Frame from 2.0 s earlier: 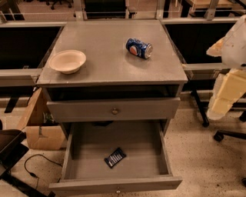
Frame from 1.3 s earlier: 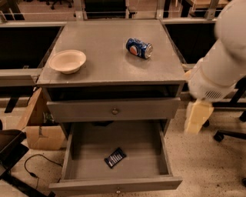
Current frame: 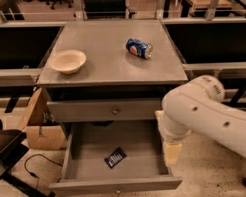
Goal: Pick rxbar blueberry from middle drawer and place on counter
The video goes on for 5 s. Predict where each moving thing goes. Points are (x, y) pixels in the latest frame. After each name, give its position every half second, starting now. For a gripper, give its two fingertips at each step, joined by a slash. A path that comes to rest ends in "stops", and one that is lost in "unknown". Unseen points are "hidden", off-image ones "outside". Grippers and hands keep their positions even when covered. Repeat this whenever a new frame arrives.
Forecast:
robot gripper with yellow fingers: (156, 112)/(170, 165) (138, 126)/(157, 172) (120, 139)/(145, 179) (115, 139)/(140, 177) (106, 140)/(131, 172) (101, 142)/(127, 169) (101, 147)/(122, 170) (102, 152)/(119, 173) (105, 155)/(119, 172) (111, 159)/(118, 171) (112, 159)/(116, 169)

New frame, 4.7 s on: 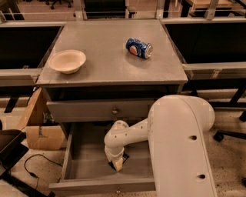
dark blue RXBAR: (118, 160) (119, 155) (123, 145) (131, 127) (141, 103) (139, 95) (132, 71) (115, 54) (98, 38) (97, 36) (94, 38)
robot gripper with yellow fingers: (113, 160)/(118, 171) (113, 155)/(118, 165) (117, 145)/(125, 156) (124, 126)/(134, 139) (133, 102)/(145, 116) (131, 94)/(143, 108) (123, 70)/(138, 83) (106, 54)/(121, 67) (89, 37)/(104, 51) (87, 35)/(103, 49) (85, 37)/(100, 49)

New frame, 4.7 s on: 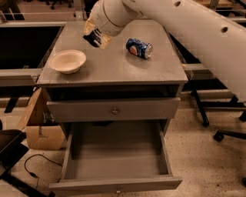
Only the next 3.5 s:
dark blue RXBAR: (97, 36) (93, 39) (89, 40) (86, 41) (83, 45) (80, 49) stops
robot gripper with yellow fingers: (87, 35)/(103, 49) (84, 38)/(99, 49) (81, 39)/(95, 49) (77, 37)/(93, 49) (72, 33)/(95, 51) (67, 28)/(97, 52) (68, 22)/(104, 51) (80, 8)/(119, 42)

